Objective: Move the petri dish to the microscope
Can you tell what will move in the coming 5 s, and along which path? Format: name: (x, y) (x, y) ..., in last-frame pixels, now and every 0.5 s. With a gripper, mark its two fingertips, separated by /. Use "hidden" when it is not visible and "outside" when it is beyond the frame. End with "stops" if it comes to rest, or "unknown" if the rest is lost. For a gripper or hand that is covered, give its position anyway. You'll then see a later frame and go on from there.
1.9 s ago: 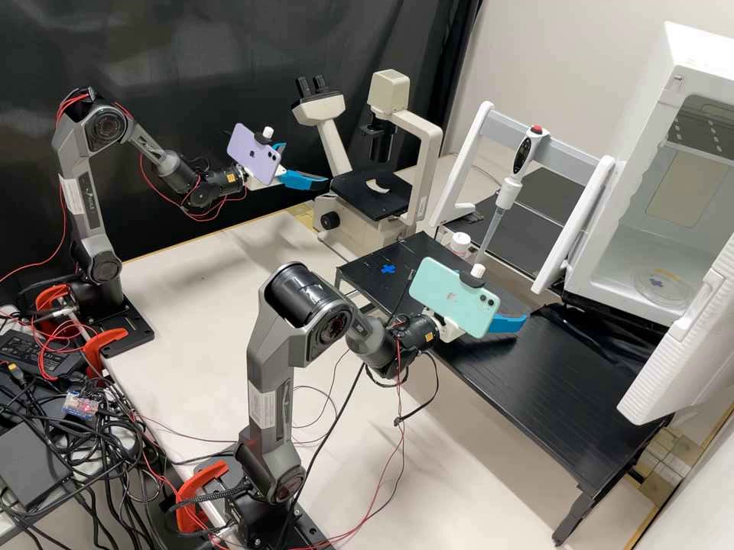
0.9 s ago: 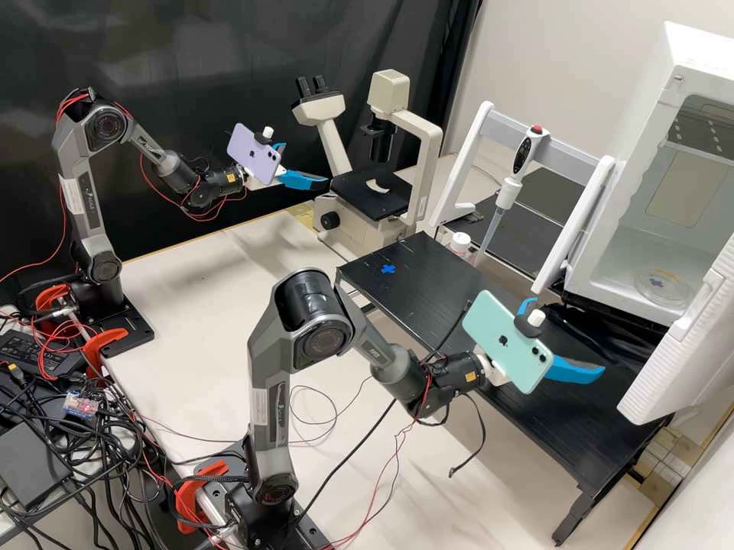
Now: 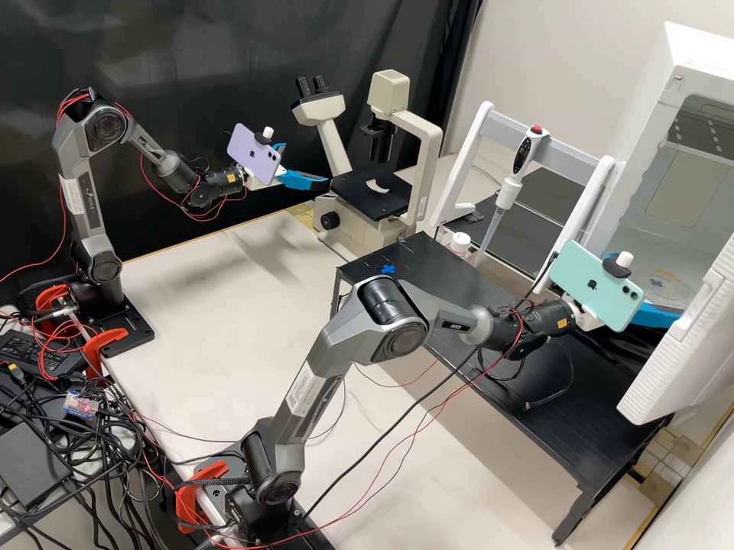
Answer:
robot's right gripper: (691, 320)/(620, 260) (700, 318)/(629, 263) (689, 294)/(646, 265) (692, 296)/(648, 266) (696, 301)/(651, 271) (707, 313)/(630, 262) (706, 305)/(625, 262) (720, 309)/(635, 267) (707, 297)/(657, 273) (704, 298)/(654, 273) (698, 299)/(649, 274)

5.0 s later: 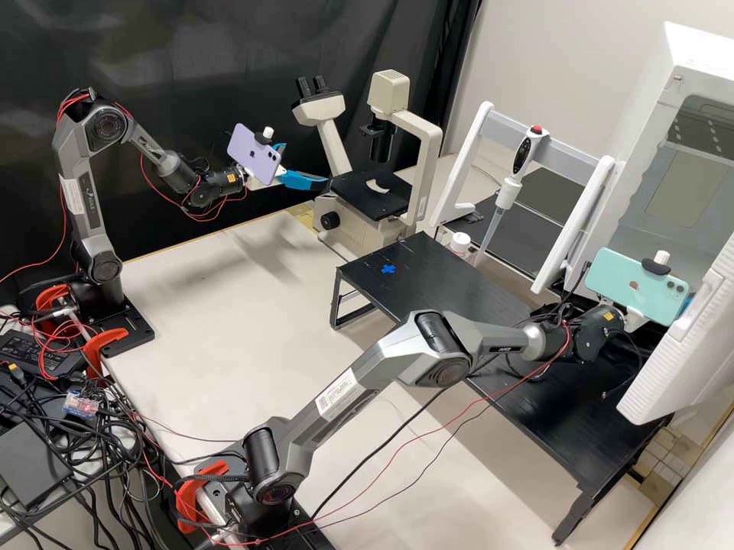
clear petri dish: hidden hidden hidden (536, 262) (416, 215) (359, 197) (350, 189) hidden hidden (376, 183) (376, 183)
robot's right gripper: (698, 299)/(649, 274) (685, 300)/(635, 274) (670, 312)/(619, 282) (580, 282)/(531, 255) (454, 222)/(406, 209) (386, 195)/(341, 190) (376, 187)/(334, 185) (377, 191)/(338, 189) (381, 194)/(344, 189) (395, 194)/(355, 188) (405, 201)/(342, 191)

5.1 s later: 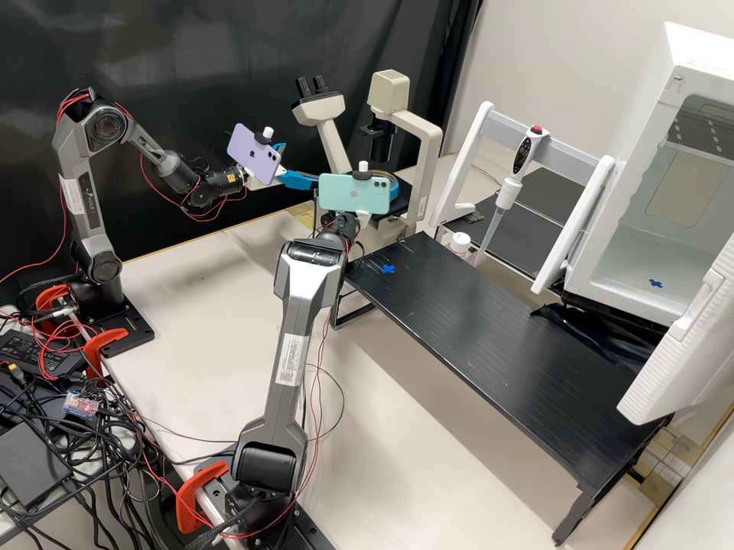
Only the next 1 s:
robot's right gripper: (402, 201)/(339, 191) (388, 212)/(322, 206) (413, 211)/(334, 200)

